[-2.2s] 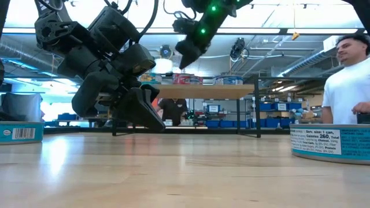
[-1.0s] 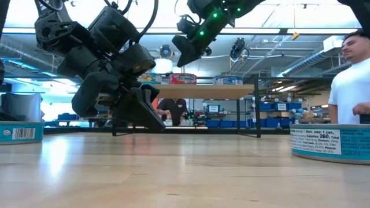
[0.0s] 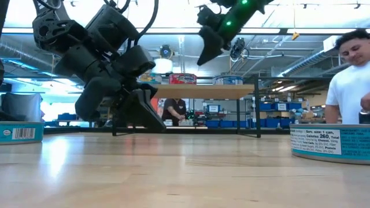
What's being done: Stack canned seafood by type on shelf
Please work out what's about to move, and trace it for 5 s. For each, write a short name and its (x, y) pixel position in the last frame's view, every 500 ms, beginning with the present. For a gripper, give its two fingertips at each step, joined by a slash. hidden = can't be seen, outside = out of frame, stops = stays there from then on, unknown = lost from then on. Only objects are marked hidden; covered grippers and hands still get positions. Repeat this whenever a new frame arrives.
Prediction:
teal tuna can: (16, 132) (16, 132) (16, 132) (16, 132) (18, 132) (20, 132) (43, 118) (81, 95) (119, 72) (139, 94) (159, 112)
robot's left gripper: (163, 130)/(163, 130) (153, 91)/(152, 91) (61, 91)/(61, 91) (4, 112)/(3, 112) (9, 118)/(0, 120) (7, 129)/outside (20, 119)/(20, 119) (54, 72)/(54, 72) (97, 39)/(97, 39) (137, 55)/(137, 55) (144, 67)/(144, 67)
robot's right gripper: (198, 63)/(198, 63) (224, 57)/(224, 57) (244, 71)/(244, 71) (244, 70)/(244, 70) (243, 70)/(243, 70) (243, 69)/(243, 69) (242, 68)/(242, 68) (242, 66)/(242, 66) (242, 66)/(242, 66) (236, 58)/(236, 58) (212, 63)/(212, 63)

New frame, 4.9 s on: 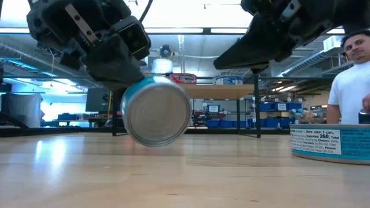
teal tuna can: (156, 111) (170, 115) (180, 117) (187, 118) (186, 118) (186, 118) (187, 118) (190, 118) (195, 118) (200, 118) (202, 118)
robot's left gripper: (142, 79)/(142, 79) (153, 87)/(153, 87) (161, 92)/(161, 92) (167, 98)/(165, 93) (172, 98)/(166, 87) (172, 93)/(160, 84) (163, 91)/(154, 83) (152, 92)/(141, 85) (149, 101)/(143, 96) (160, 101)/(157, 94) (179, 97)/(176, 93)
robot's right gripper: (216, 66)/(215, 66) (207, 57)/(207, 60) (205, 50)/(203, 59) (203, 59)/(203, 68) (209, 66)/(209, 74) (219, 60)/(213, 68) (221, 57)/(220, 58) (211, 101)/(211, 102) (175, 102)/(175, 102) (187, 60)/(187, 61) (218, 57)/(217, 57)

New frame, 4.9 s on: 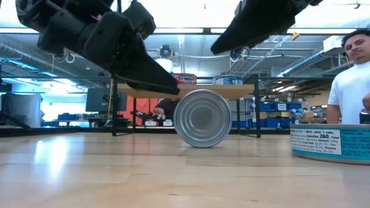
teal tuna can: (202, 118) (203, 118) (204, 118) (199, 101) (160, 63) (146, 59) (141, 66) (140, 72) (140, 75) stops
robot's left gripper: (178, 93)/(177, 86) (194, 102)/(192, 100) (193, 106)/(191, 107) (190, 89)/(188, 90) (151, 51)/(150, 54) (142, 47)/(142, 52) (139, 61)/(139, 66) (139, 67)/(138, 73) (140, 69)/(139, 76) (144, 70)/(142, 77) (146, 71)/(146, 78)
robot's right gripper: (214, 51)/(214, 52) (231, 70)/(231, 70) (240, 77)/(239, 77) (245, 77)/(244, 77) (243, 88)/(243, 88) (241, 90)/(240, 90) stops

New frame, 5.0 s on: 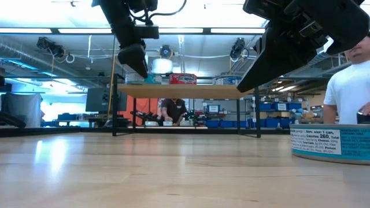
robot's left gripper: (146, 71)/(146, 78) (148, 56)/(149, 61) (140, 68)/(140, 69) (140, 77)/(140, 77) (144, 74)/(144, 74) (140, 51)/(140, 52) (60, 46)/(60, 45) outside outside outside (94, 125)/(94, 125)

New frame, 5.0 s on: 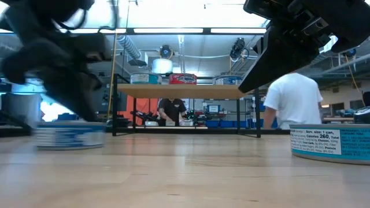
blue tuna can: (69, 136) (137, 135) (160, 135) (160, 135) (160, 135) (158, 131) (157, 118) (153, 118) (157, 118) (169, 119) (171, 119)
robot's left gripper: (94, 125)/(94, 125) (163, 124)/(163, 124) (181, 99)/(181, 99) (146, 110)/(146, 110) (148, 123)/(148, 123) (156, 131)/(156, 131) (153, 135)/(153, 135) (152, 136)/(152, 136) (147, 142)/(147, 142) (142, 141)/(142, 141) (143, 141)/(142, 141)
robot's right gripper: (242, 90)/(242, 90) (243, 90)/(242, 91) (247, 95)/(247, 95) (190, 98)/(189, 99) (174, 138)/(174, 138) (168, 131)/(168, 131) (165, 100)/(166, 100) (159, 92)/(160, 93) (162, 85)/(164, 86) (168, 81)/(172, 81) (182, 97)/(180, 93)

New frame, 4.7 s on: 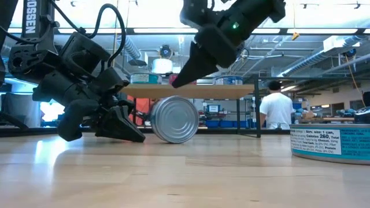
blue tuna can: (174, 120) (170, 119) (165, 119) (161, 119) (168, 119) (174, 119) (175, 118) (179, 107) (195, 72) (211, 35) (226, 10)
robot's right gripper: (174, 86)/(176, 83) (182, 97)/(179, 94) (176, 91)/(174, 91) (169, 78)/(169, 82) (170, 80)/(168, 82) (173, 105)/(170, 103) (174, 105)/(172, 105) (179, 95)/(176, 94) (192, 58)/(189, 54) (210, 18)/(209, 11) outside

